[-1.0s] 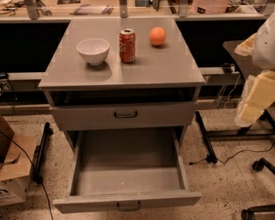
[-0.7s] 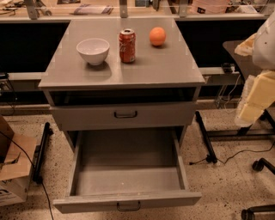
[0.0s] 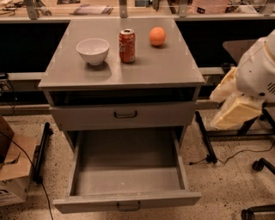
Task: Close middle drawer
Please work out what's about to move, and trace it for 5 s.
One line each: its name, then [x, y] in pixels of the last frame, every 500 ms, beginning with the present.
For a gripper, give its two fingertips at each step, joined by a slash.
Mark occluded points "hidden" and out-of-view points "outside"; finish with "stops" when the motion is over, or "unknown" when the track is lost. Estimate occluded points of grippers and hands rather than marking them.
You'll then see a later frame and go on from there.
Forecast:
gray drawer with black handle: [127, 171] [127, 171] [127, 171] [127, 171] [127, 171] [127, 171] [127, 171] [127, 170] [128, 168] [127, 153] [127, 146]
robot gripper with yellow fingers: [213, 125]/[211, 98] [186, 149]/[186, 143] [168, 184]/[168, 179] [164, 187]/[164, 183] [159, 199]/[158, 195] [156, 215]/[155, 211] [152, 218]/[152, 218] [149, 218]/[149, 218] [147, 218]/[147, 218] [147, 210]/[145, 206] [148, 192]/[146, 188]

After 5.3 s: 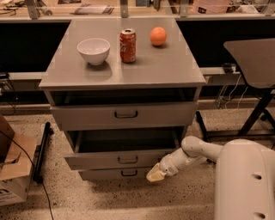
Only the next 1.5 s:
robot gripper with yellow fingers: [149, 180]/[147, 177] [146, 174]/[145, 171] [141, 167]/[142, 162] [140, 177]/[144, 153]

